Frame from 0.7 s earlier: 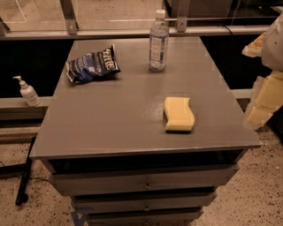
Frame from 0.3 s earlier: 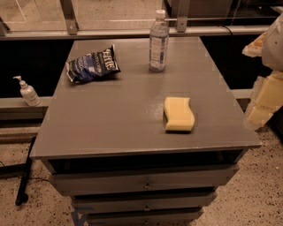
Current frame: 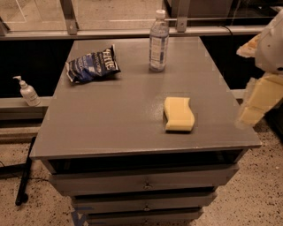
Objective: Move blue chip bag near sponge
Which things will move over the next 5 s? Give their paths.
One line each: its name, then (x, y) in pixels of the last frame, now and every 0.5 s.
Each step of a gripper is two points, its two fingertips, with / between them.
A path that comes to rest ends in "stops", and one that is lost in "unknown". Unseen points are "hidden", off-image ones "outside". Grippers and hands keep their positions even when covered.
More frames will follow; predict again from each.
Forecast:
blue chip bag: (93, 66) (93, 66) (93, 66) (93, 66) (93, 66) (93, 66) (93, 66) (93, 66) (94, 64) (101, 62) (122, 65)
robot gripper: (240, 125)/(237, 53) (195, 122)/(196, 55) (169, 116)/(173, 53) (152, 110)/(159, 49) (134, 103)/(145, 46) (110, 94)/(122, 45) (96, 87)/(109, 46) (92, 79)/(102, 50) (97, 71)/(102, 55) (105, 64)/(108, 54) (125, 65)/(129, 56)

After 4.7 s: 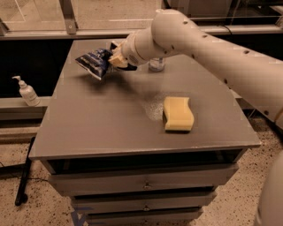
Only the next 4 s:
blue chip bag: (106, 60) (130, 67) (154, 74) (174, 79) (185, 83) (197, 86) (200, 87) stops
yellow sponge: (179, 114) (179, 114) (179, 114) (178, 114) (174, 115) (171, 115) stops
robot gripper: (110, 61)/(113, 52) (133, 67)/(137, 58) (157, 73)/(161, 63) (176, 78)/(182, 68) (188, 83)/(194, 74) (200, 88)/(206, 79) (199, 98)/(211, 80) (198, 107)/(219, 76) (207, 113)/(241, 65)

